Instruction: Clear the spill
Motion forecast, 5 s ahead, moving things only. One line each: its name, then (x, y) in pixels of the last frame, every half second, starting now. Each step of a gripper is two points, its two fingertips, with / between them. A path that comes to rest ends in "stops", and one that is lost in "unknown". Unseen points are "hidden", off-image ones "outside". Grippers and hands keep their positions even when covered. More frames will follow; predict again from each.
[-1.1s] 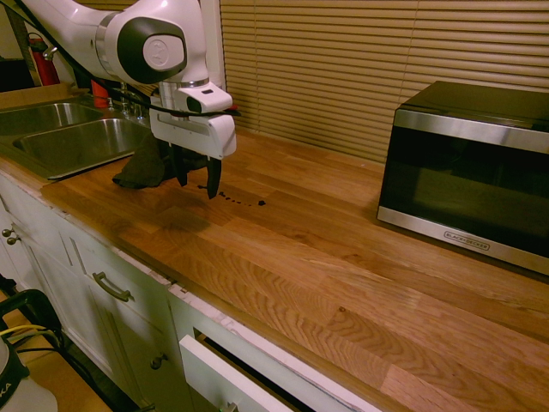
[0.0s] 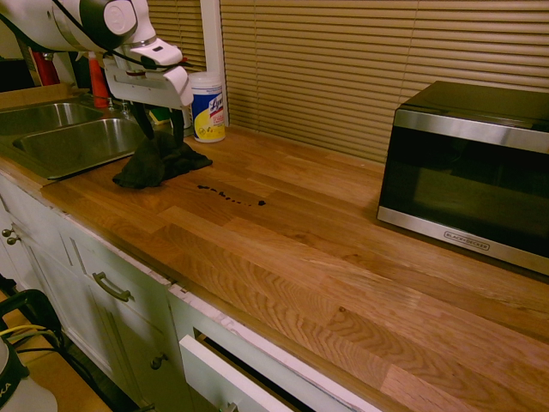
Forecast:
dark cloth: (160, 162) (160, 162) (160, 162) (162, 164) (163, 165) (172, 168) (198, 176) (228, 186) (252, 199) (256, 204) (230, 195)
gripper: (183, 142)/(157, 136) (162, 136)/(138, 131) (172, 145)/(152, 141) (175, 153)/(156, 149) (172, 156)/(163, 154) (188, 161)/(185, 161) (212, 169)/(208, 168) (244, 178)/(240, 176) (269, 195)/(265, 192) (275, 200)/(271, 197) (233, 184)/(229, 182)

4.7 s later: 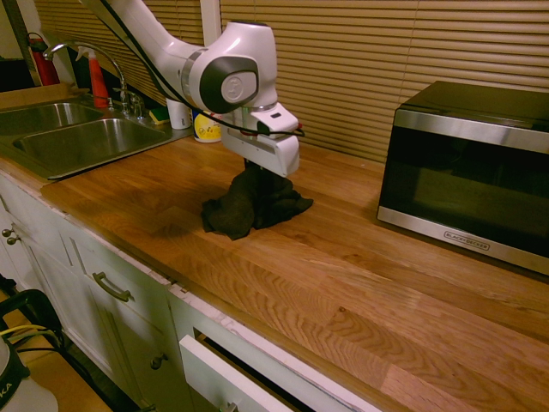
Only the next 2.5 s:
dark cloth: (254, 203) (218, 191) (191, 178) (167, 165) (162, 163) (158, 161)
gripper: (262, 195)/(257, 193) (220, 179)/(216, 178) (192, 167)/(188, 166) (168, 156)/(165, 156) (161, 154)/(158, 153) (161, 152)/(156, 151)

